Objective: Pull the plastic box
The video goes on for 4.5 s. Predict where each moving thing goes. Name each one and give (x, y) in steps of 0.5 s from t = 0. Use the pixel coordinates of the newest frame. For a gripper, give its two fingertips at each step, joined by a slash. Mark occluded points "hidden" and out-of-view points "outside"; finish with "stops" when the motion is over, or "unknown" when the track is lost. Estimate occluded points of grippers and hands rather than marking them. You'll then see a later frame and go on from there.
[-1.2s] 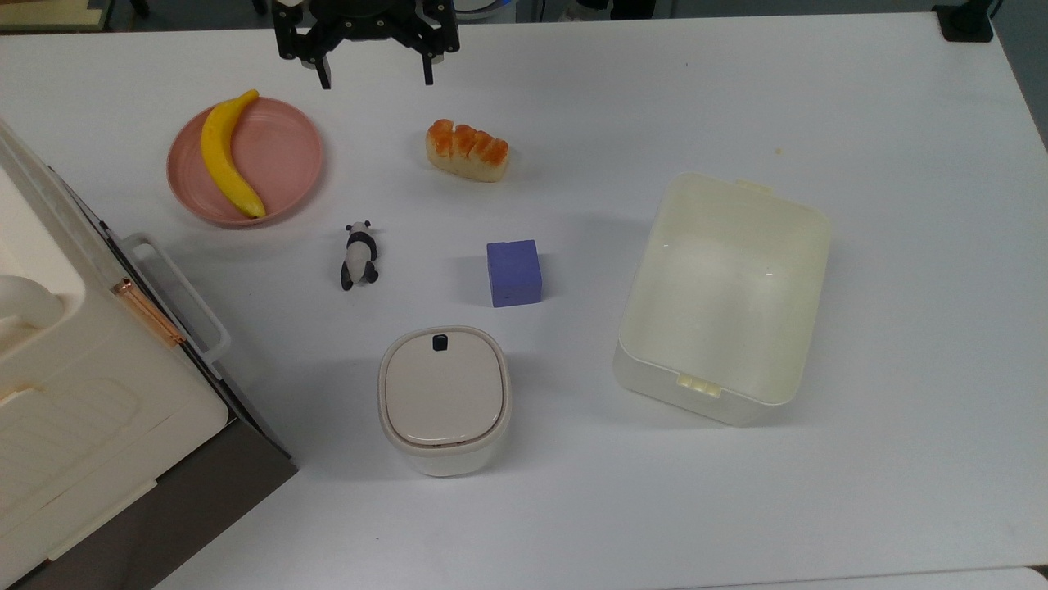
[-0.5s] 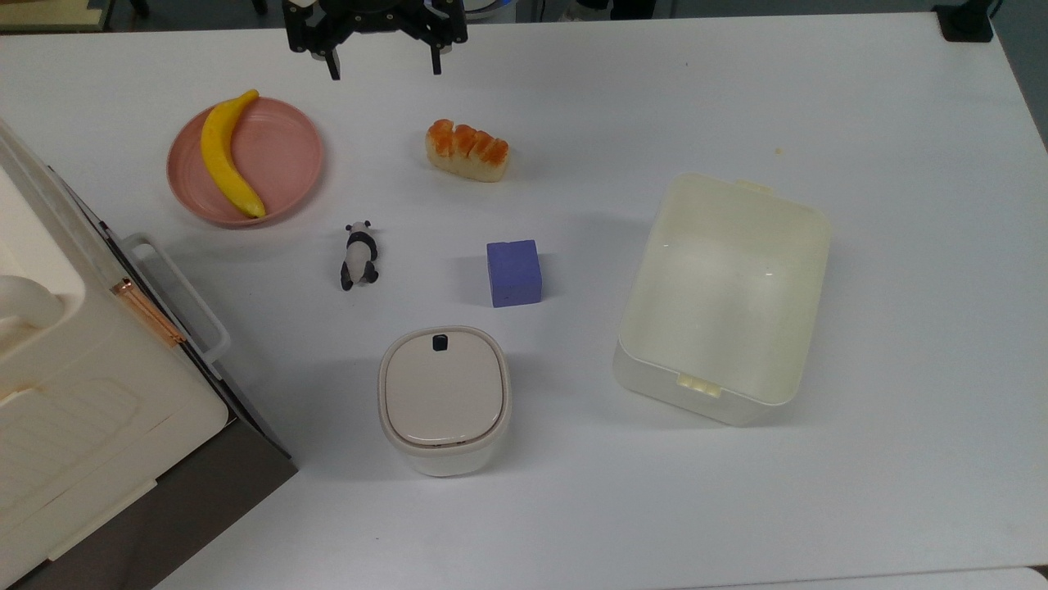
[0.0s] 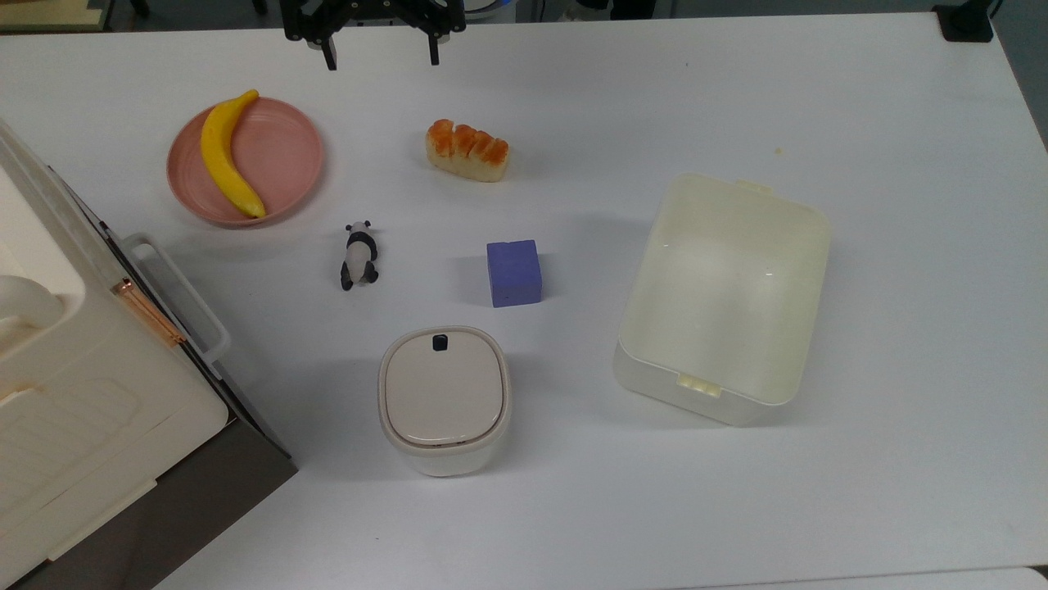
translucent plastic box: (722, 300) (722, 300) (722, 300) (722, 300) (722, 300) (717, 300) (694, 297) (675, 287) stops
black robot gripper: (332, 69)/(434, 64) (338, 68)/(440, 63) (404, 91)/(506, 79) (552, 173)/(643, 142) (656, 281)/(724, 232) (657, 308)/(712, 259) (613, 294)/(667, 238) (597, 274)/(651, 218) (581, 246)/(643, 198) (440, 124)/(537, 111)

